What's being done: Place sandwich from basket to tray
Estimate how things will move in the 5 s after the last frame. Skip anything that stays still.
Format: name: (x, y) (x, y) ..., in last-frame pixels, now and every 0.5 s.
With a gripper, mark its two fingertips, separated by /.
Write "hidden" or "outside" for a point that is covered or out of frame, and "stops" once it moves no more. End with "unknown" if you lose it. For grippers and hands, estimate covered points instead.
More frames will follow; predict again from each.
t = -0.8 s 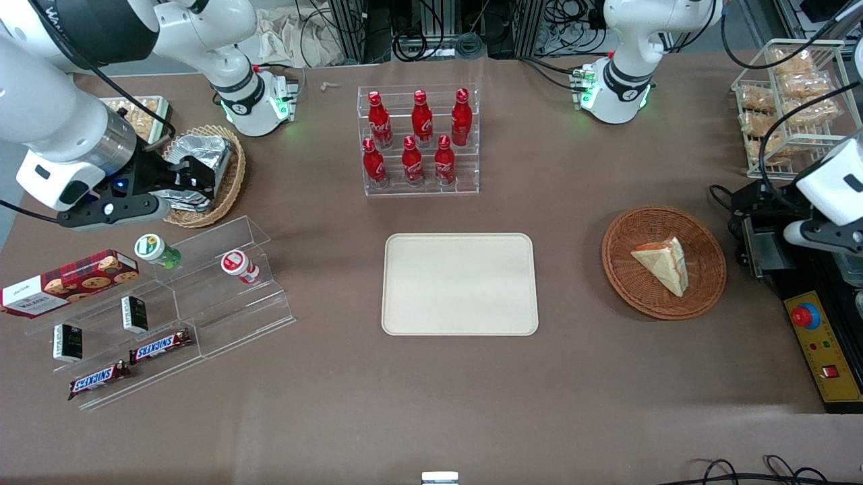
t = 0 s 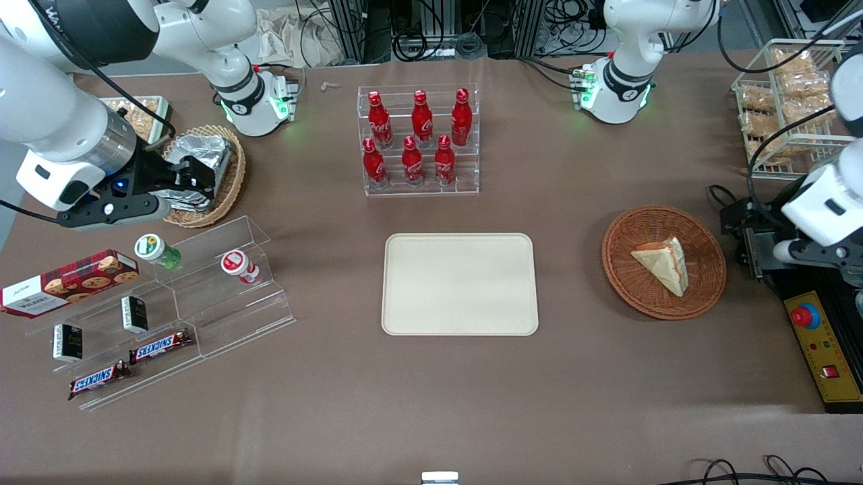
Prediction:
wrapped triangular sandwich: (663, 264) (663, 264) (663, 264) (663, 264) (663, 264) (671, 269) (664, 252) (657, 234) (611, 233) (537, 255) (516, 278)
gripper: (723, 230)/(777, 235) (677, 241)/(713, 226) (665, 260)/(693, 238) (659, 269)/(683, 246) (652, 273)/(673, 251) (665, 273)/(673, 263) (701, 249)/(708, 243) (693, 226)/(702, 221) (606, 219)/(616, 217) (525, 239)/(534, 239) (511, 271)/(519, 271)

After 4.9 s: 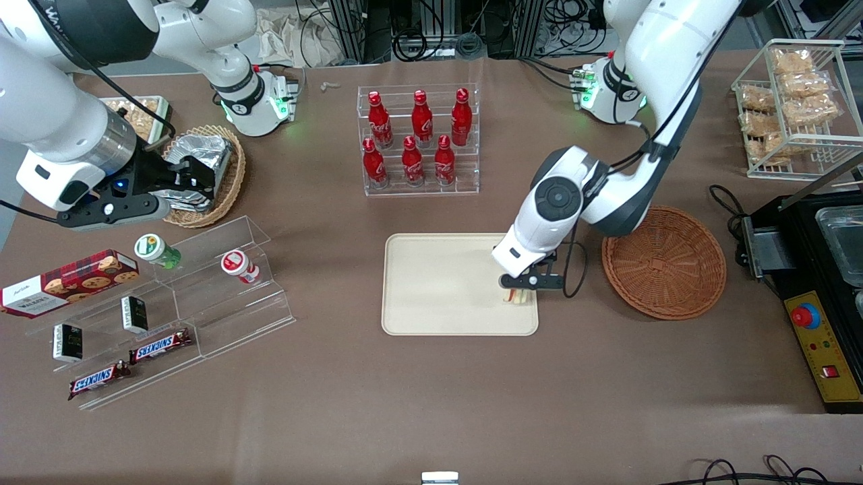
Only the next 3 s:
wrapped triangular sandwich: (516, 276) (515, 283) (514, 289) (511, 293) hidden hidden (510, 294)
gripper: (513, 266)/(521, 267) (508, 273)/(517, 273) (513, 281)/(521, 281) (512, 285)/(531, 286) (502, 298)/(540, 297) (530, 308)/(570, 303) (611, 296)/(656, 290)

